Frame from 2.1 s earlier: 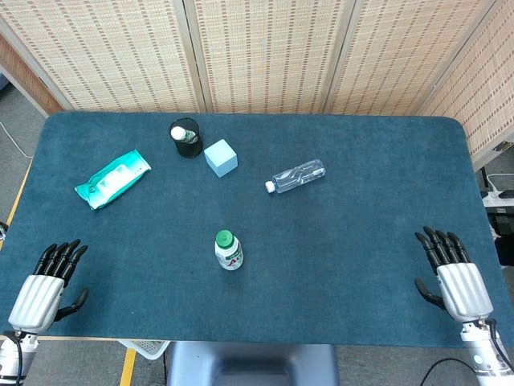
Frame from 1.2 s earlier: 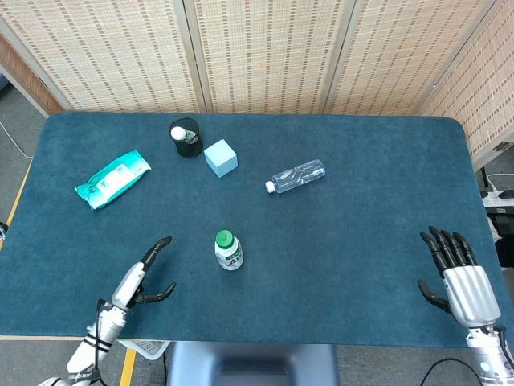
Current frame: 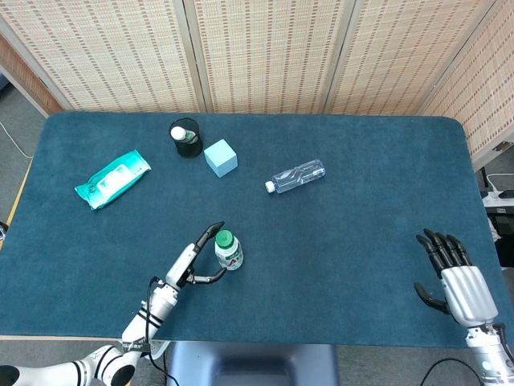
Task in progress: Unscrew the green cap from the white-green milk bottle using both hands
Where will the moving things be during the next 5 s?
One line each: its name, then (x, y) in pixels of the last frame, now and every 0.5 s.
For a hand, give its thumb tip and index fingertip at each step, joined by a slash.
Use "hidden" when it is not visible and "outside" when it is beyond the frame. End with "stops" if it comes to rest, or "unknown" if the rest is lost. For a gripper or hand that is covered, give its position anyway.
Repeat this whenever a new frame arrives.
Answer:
green bottle cap: (225, 239) (232, 240) (235, 239) (228, 236) (230, 237) (234, 239) (237, 237) (240, 238) stops
left robot hand: (226, 269)/(224, 223) (239, 268)/(238, 222) (244, 262)/(241, 219) (242, 256)/(238, 228) (242, 257)/(241, 233) (245, 259)/(244, 236) (246, 258)/(246, 237) stops
right robot hand: (415, 284)/(417, 236) (414, 285)/(415, 236) (414, 285)/(415, 236) (404, 284)/(403, 235) (346, 270)/(331, 226) (288, 259)/(264, 228) (272, 259)/(250, 228) (267, 258)/(244, 228) (262, 263)/(240, 232) (262, 266)/(241, 237) (271, 257)/(250, 229)

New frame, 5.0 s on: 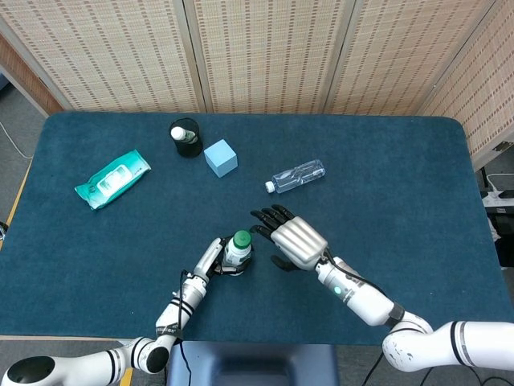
white-green milk bottle: (237, 254) (238, 255) (239, 255) (236, 254) (231, 253) (227, 253) (219, 253) (211, 253) (208, 258) (219, 257) (219, 259)
green bottle cap: (242, 239) (244, 242) (265, 274) (296, 317) (299, 314) stops
left robot hand: (250, 259)/(247, 239) (252, 261)/(249, 240) (252, 262)/(249, 241) (251, 261)/(247, 236) (245, 259)/(243, 225) (241, 258)/(239, 220) (231, 261)/(231, 219) (216, 267)/(223, 219) (205, 274)/(221, 229) (210, 271)/(223, 228) (176, 269)/(185, 226)
right robot hand: (271, 257)/(250, 229) (270, 259)/(250, 233) (266, 265)/(245, 237) (267, 268)/(244, 236) (279, 259)/(254, 222) (284, 257)/(259, 220) (290, 257)/(265, 218) (297, 258)/(273, 219) (301, 260)/(276, 221) (309, 260)/(287, 219) (348, 266)/(331, 224)

